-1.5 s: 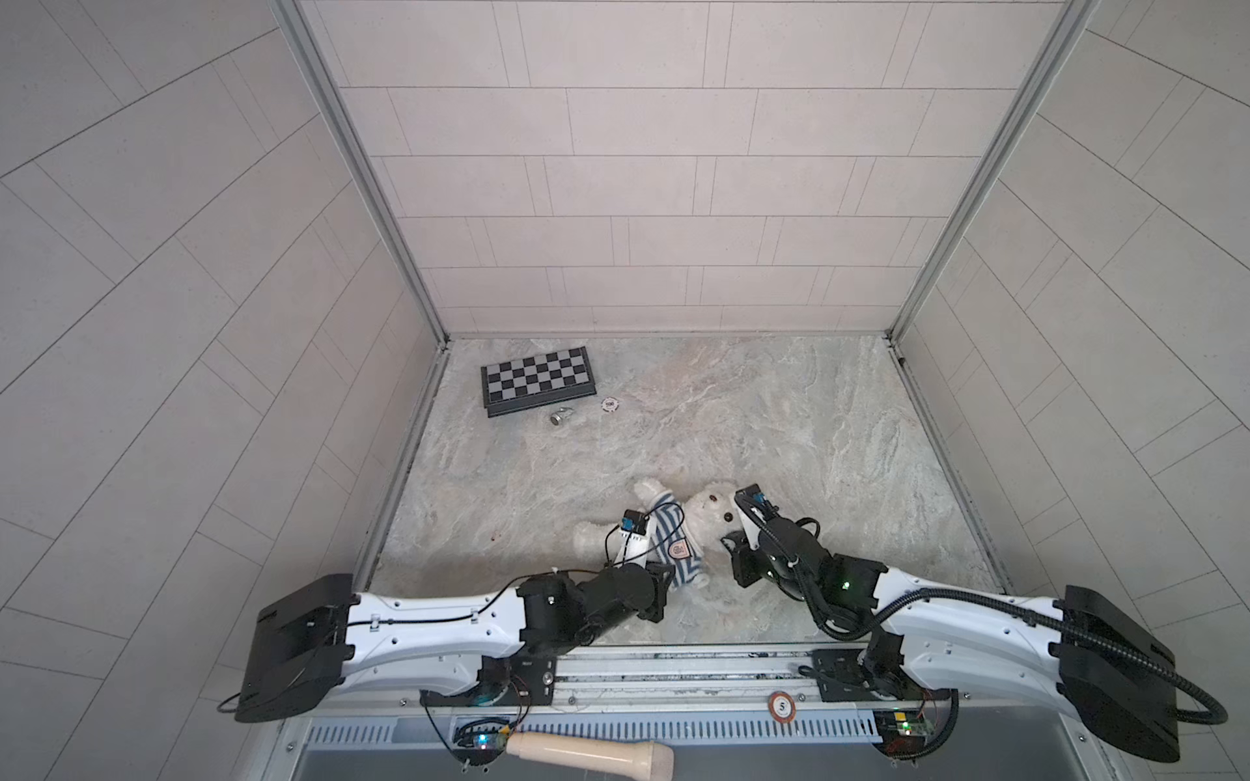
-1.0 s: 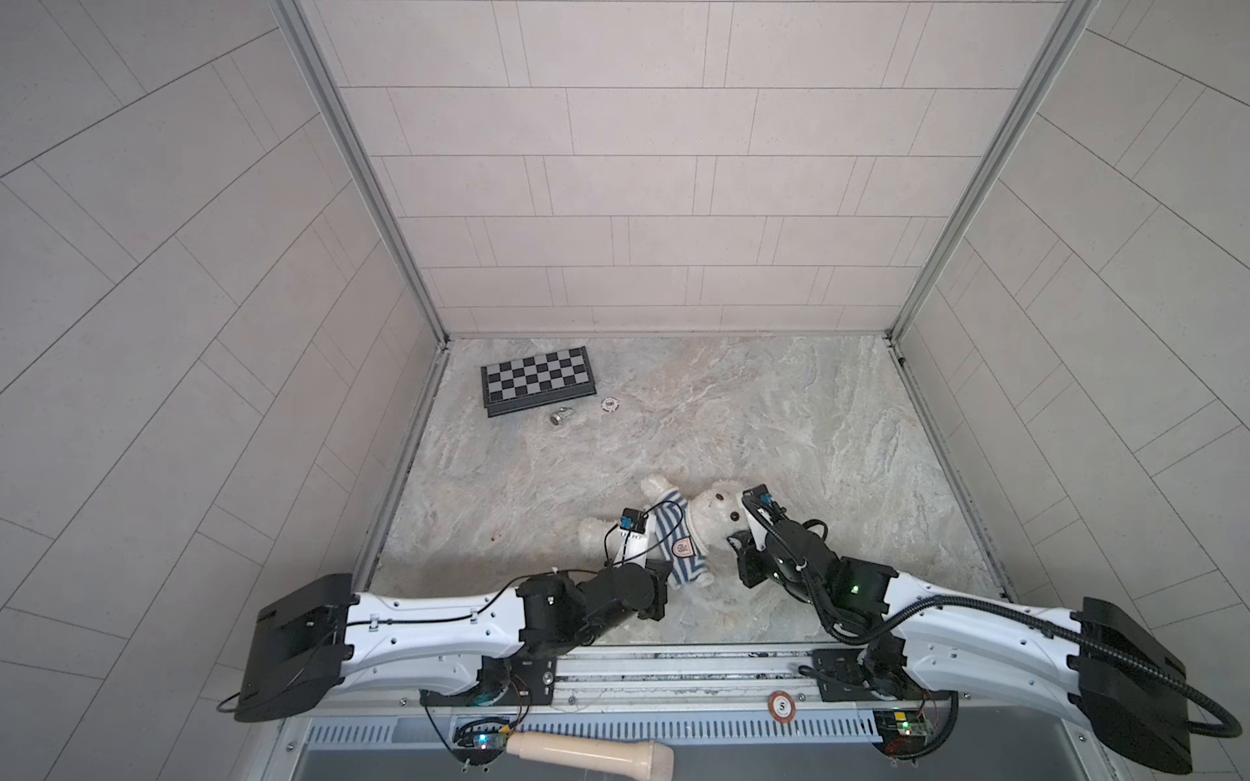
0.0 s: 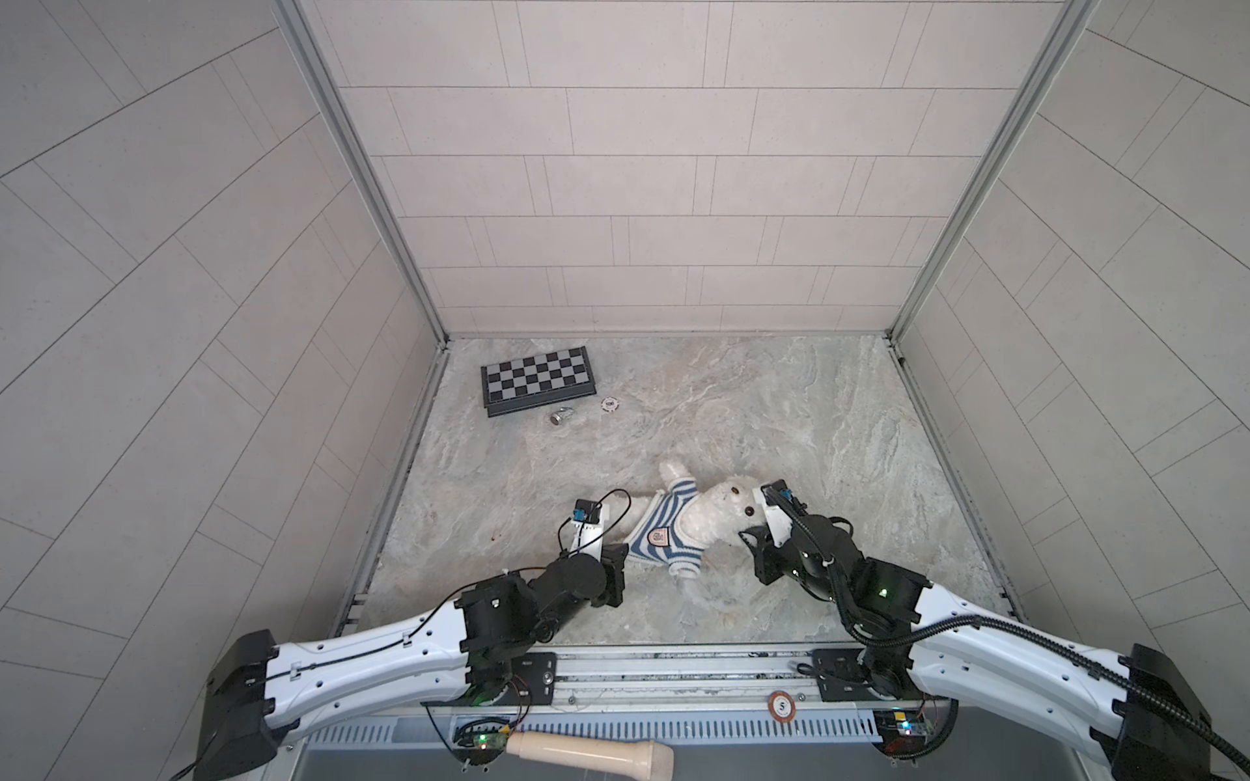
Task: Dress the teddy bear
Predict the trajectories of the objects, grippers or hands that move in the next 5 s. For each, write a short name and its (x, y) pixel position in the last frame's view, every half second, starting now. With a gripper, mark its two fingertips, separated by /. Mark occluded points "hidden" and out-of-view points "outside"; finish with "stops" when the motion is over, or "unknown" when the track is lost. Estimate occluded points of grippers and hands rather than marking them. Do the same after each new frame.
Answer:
white teddy bear: (682, 521) (686, 519) (691, 516) (695, 514) (699, 506) (700, 504) (704, 505) (707, 500) (707, 497) (710, 491) (715, 480)
blue and white striped sweater: (666, 527) (675, 524) (684, 522) (687, 516) (687, 511) (687, 510) (695, 510) (702, 503) (704, 499) (708, 494) (712, 483)
left gripper: (625, 543)/(631, 547) (644, 537)/(650, 541) (663, 532)/(669, 536) (663, 524)/(669, 528) (656, 520)/(662, 524) (652, 521)/(658, 525) (671, 533)/(678, 538) (684, 554)/(697, 561) (706, 541)/(725, 549) (708, 528)/(718, 532) (706, 506)/(714, 510)
right gripper: (738, 533)/(748, 527) (740, 531)/(750, 525) (742, 529)/(752, 524) (746, 527)/(755, 522) (751, 522)/(761, 517) (752, 521)/(762, 515) (755, 521)/(765, 515) stops

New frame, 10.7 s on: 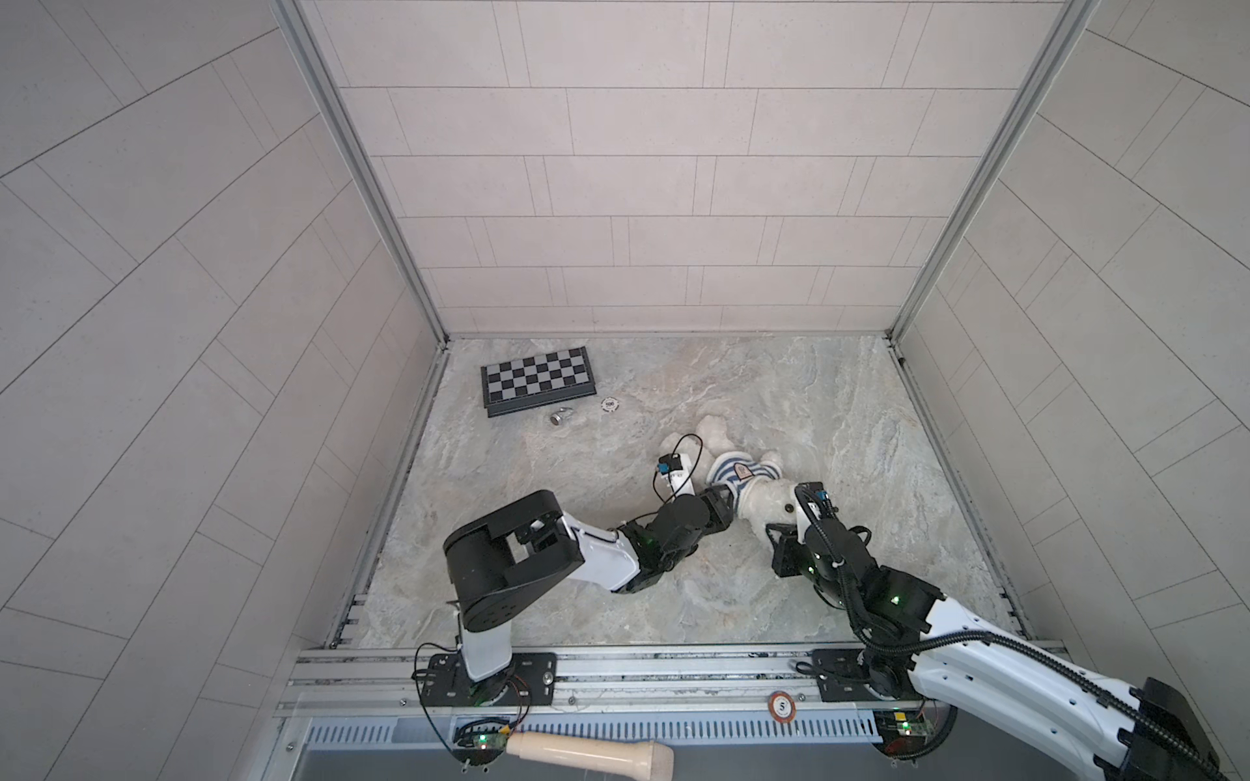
white teddy bear: (740, 480) (743, 478) (746, 475) (747, 473) (743, 475) (739, 478) (724, 512) (701, 539) (682, 544) stops
blue and white striped sweater: (740, 476) (744, 474) (747, 472) (748, 471) (738, 473) (729, 474) (718, 505) (699, 529) (681, 532) stops
left gripper: (727, 482)/(734, 490) (726, 479)/(734, 487) (725, 477)/(733, 485) (723, 474)/(731, 482) (718, 473)/(726, 479) (712, 471)/(720, 477) (708, 503)/(714, 509) (696, 530)/(701, 536) (682, 535)/(685, 541) stops
right gripper: (766, 527)/(775, 521) (766, 526)/(776, 521) (767, 526)/(777, 520) (766, 526)/(777, 520) (760, 527)/(772, 520) (753, 529)/(768, 521) (741, 514)/(763, 497) (721, 514)/(742, 485) (698, 533)/(708, 500) (691, 532)/(696, 506) (694, 522)/(698, 507)

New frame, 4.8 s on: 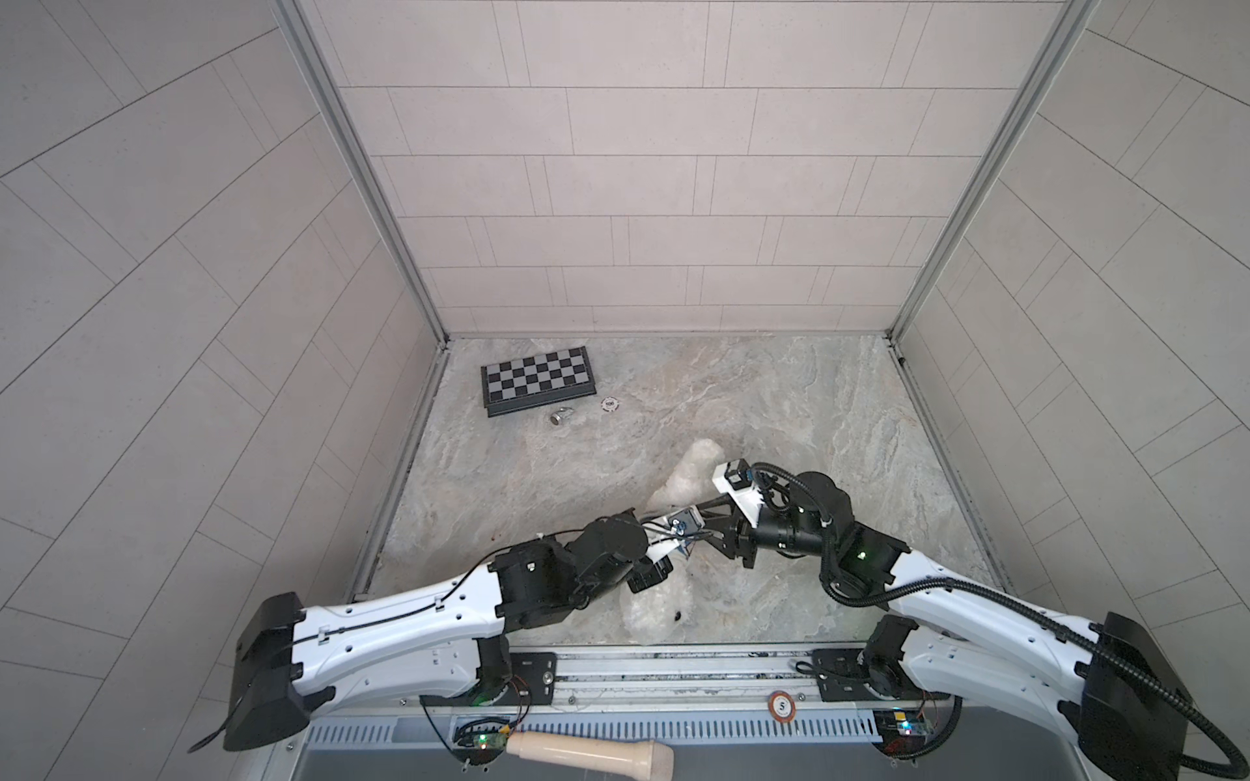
right gripper: (689, 531)/(695, 506) (700, 512)/(702, 507) (703, 507)/(705, 502) (709, 508)/(711, 504) (716, 515)/(718, 511) (717, 515)/(719, 512) (711, 520)/(713, 515) stops

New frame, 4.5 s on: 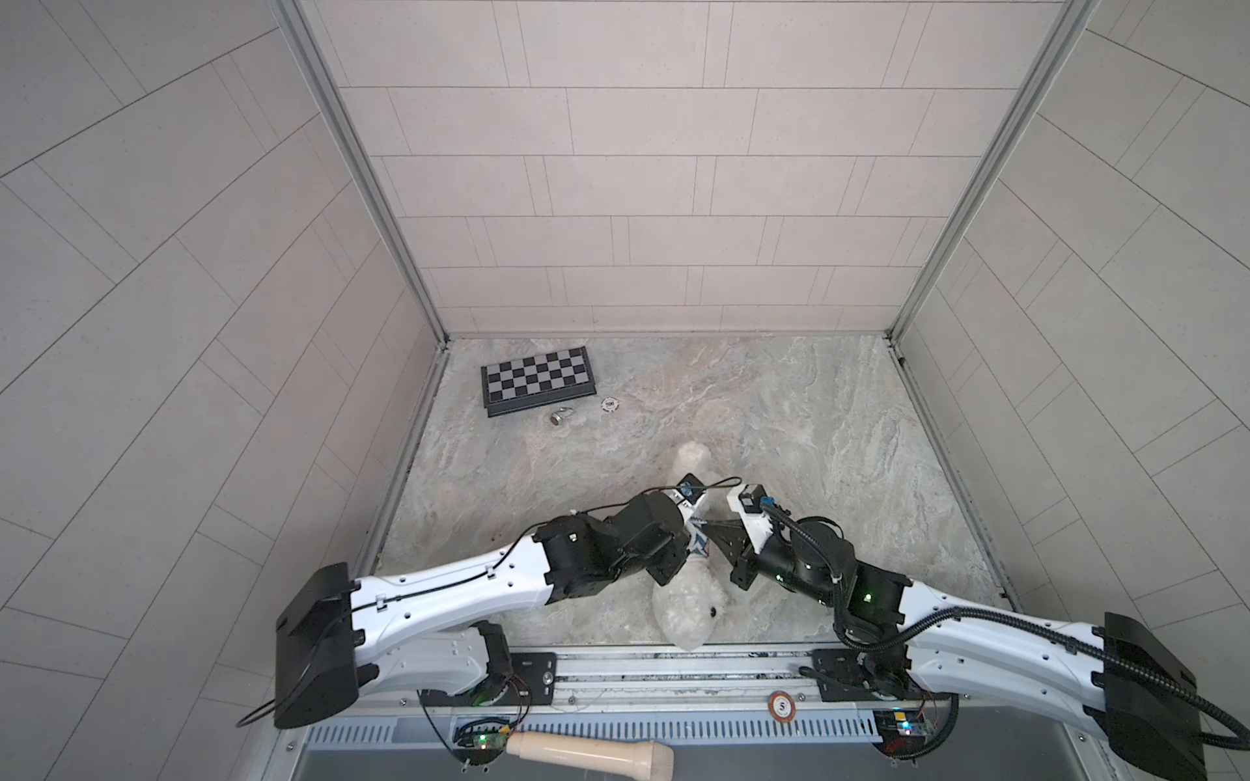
white teddy bear: (687, 547) (687, 546) (687, 545) (687, 547) (681, 550) (671, 555) (669, 555) (674, 566) (677, 587) stops
blue and white striped sweater: (691, 531) (692, 530) (693, 530) (695, 529) (689, 532) (680, 535) (673, 535) (680, 548) (687, 573) stops
left gripper: (689, 523)/(693, 529) (690, 523)/(694, 528) (691, 522)/(695, 528) (689, 523)/(693, 529) (674, 528)/(681, 535) (660, 528)/(670, 540) (660, 525)/(670, 534) (671, 531)/(680, 540) (684, 550)/(692, 560) stops
right gripper: (699, 527)/(701, 521) (705, 524)/(707, 519) (710, 522)/(712, 516) (719, 517)/(721, 512) (718, 516)/(720, 510) (716, 520)/(719, 513) (719, 522)/(728, 508) (715, 549)/(725, 517) (703, 570)/(710, 532) (697, 574)/(703, 542) (703, 569)/(708, 551)

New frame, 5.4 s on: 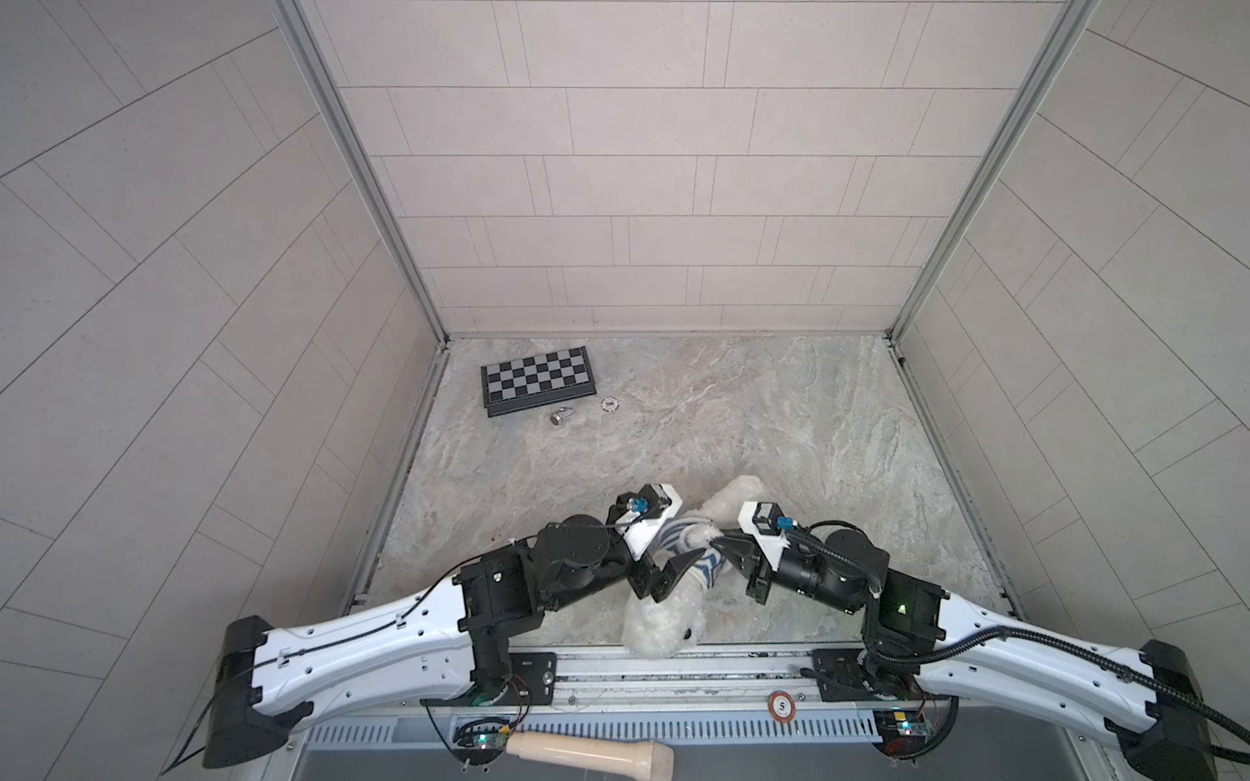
white teddy bear: (687, 564) (703, 527) (719, 490) (723, 486) (722, 488) (720, 487) (719, 485) (726, 491) (711, 484) (702, 481) (698, 485)
blue and white striped sweater: (689, 547) (705, 517) (721, 486) (725, 481) (722, 481) (720, 478) (718, 474) (718, 478) (713, 478) stops
left gripper: (674, 514)/(707, 549) (680, 505)/(716, 540) (686, 496)/(725, 531) (709, 487)/(750, 510) (720, 482)/(748, 497) (715, 487)/(731, 498) (705, 495)/(715, 502) (680, 502)/(687, 509) (681, 512)/(710, 535) (635, 498)/(673, 532) (588, 474)/(638, 512)
right gripper: (709, 543)/(713, 537) (720, 506)/(724, 501) (730, 470)/(734, 464) (730, 466)/(734, 460) (726, 466)/(730, 460) (729, 462)/(733, 456) (737, 457)/(741, 453) (743, 455)/(747, 449) (727, 452)/(731, 446) (717, 456)/(721, 450) (714, 462)/(718, 456)

